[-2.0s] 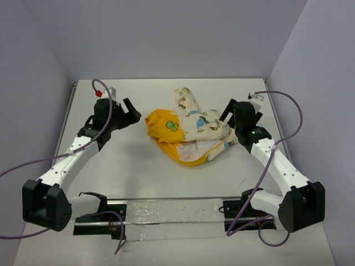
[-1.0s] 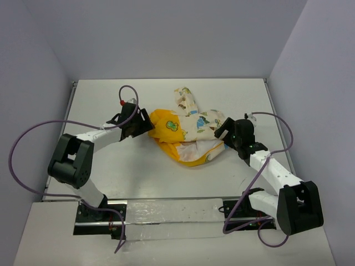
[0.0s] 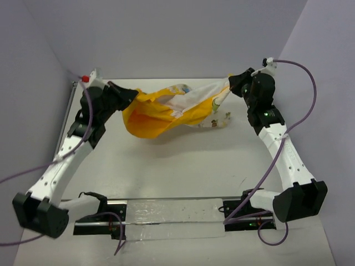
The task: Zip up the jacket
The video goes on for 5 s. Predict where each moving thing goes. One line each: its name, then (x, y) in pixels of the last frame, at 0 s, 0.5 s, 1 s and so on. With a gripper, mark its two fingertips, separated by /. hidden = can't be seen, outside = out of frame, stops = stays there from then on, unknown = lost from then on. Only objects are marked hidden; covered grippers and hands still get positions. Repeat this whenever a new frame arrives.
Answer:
yellow and cream printed jacket: (173, 109) (168, 142) (168, 142) (168, 142) (168, 142) (170, 144) (171, 148) stops
robot's left gripper: (138, 92)/(138, 92) (138, 156)/(147, 146) (148, 108)/(161, 101) (169, 113)/(176, 113) (166, 115)/(166, 115) (169, 123)/(169, 123) (178, 130)/(178, 130) (179, 129)/(179, 129) (178, 129)/(178, 129) stops
robot's right gripper: (231, 78)/(231, 78) (218, 124)/(230, 130) (201, 116)/(215, 120) (213, 128)/(228, 133) (213, 128)/(227, 133) (206, 128)/(220, 132) (184, 125)/(195, 125) (178, 124)/(185, 124) (180, 128)/(186, 128) (182, 126)/(186, 127) (185, 124)/(187, 124)

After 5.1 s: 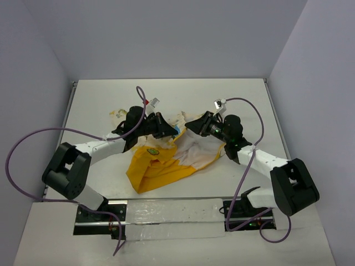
robot's left gripper: (178, 132)/(178, 132) (173, 133)/(181, 131) (172, 128)/(181, 129) (180, 127)/(185, 128) (184, 127)/(186, 128) (185, 128)/(186, 128) (185, 130)/(185, 130) (183, 132)/(183, 132) (183, 128)/(183, 128) stops
robot's right gripper: (185, 124)/(187, 124) (189, 126)/(189, 126) (188, 127)/(188, 127) (187, 126)/(187, 126) (187, 126)/(187, 126) (187, 126)/(187, 126) (184, 127)/(191, 127) (181, 132)/(188, 132) (180, 134)/(185, 133) (181, 133)/(182, 133) (183, 133)/(183, 133)

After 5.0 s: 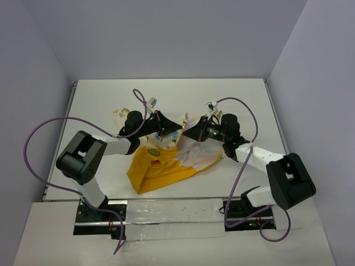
yellow and cream printed jacket: (174, 149) (174, 149) (174, 149) (174, 149) (174, 149) (174, 149) (174, 149) (174, 149) (174, 149) (172, 149) (167, 151)
robot's left gripper: (182, 126)/(182, 126) (181, 127)/(181, 127) (180, 127)/(180, 127) (180, 126)/(180, 126) (182, 127)/(182, 127) (185, 135)/(185, 135) (185, 140)/(185, 140) (182, 140)/(182, 140) (182, 136)/(182, 136) (183, 133)/(183, 133) (169, 126)/(169, 126)
robot's right gripper: (183, 133)/(183, 133) (182, 132)/(182, 132) (183, 130)/(183, 130) (182, 126)/(182, 126) (183, 124)/(183, 124) (179, 119)/(180, 122) (178, 114)/(181, 120) (209, 114)/(218, 120) (233, 140)/(241, 149) (229, 138)/(230, 139) (194, 146)/(194, 146)

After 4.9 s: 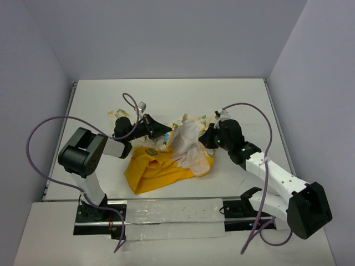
robot's left gripper: (172, 129)/(172, 129) (167, 124)/(167, 124) (168, 124)/(168, 124) (167, 124)/(167, 124) (161, 116)/(161, 116) stops
robot's right gripper: (200, 139)/(200, 139) (189, 162)/(199, 160) (207, 136)/(220, 140) (217, 132)/(217, 132) (184, 137)/(185, 136) (187, 155)/(201, 151) (193, 140)/(207, 140) (194, 145)/(206, 145) (195, 144)/(201, 145) stops

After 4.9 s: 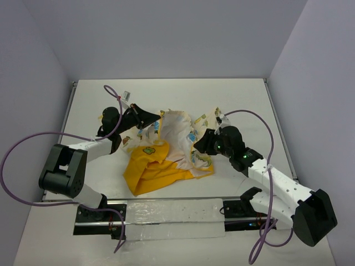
robot's left gripper: (160, 116)/(160, 116) (160, 116)/(160, 116) (160, 117)/(160, 117) (161, 120)/(161, 120) (162, 124)/(162, 124) (162, 124)/(162, 124) (163, 125)/(163, 125) (164, 125)/(164, 125) stops
robot's right gripper: (194, 145)/(200, 145) (194, 147)/(200, 148) (195, 146)/(195, 146) (182, 135)/(182, 135) (176, 133)/(176, 133) (171, 127)/(171, 127) (168, 127)/(168, 127) (170, 131)/(170, 131) stops

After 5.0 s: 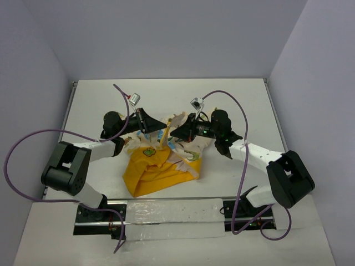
robot's left gripper: (166, 125)/(166, 125) (167, 125)/(167, 125) (167, 126)/(167, 126) (167, 126)/(167, 126) (167, 127)/(167, 127) (168, 127)/(168, 127) (169, 128)/(169, 128) (170, 128)/(170, 128) (171, 129)/(171, 129) stops

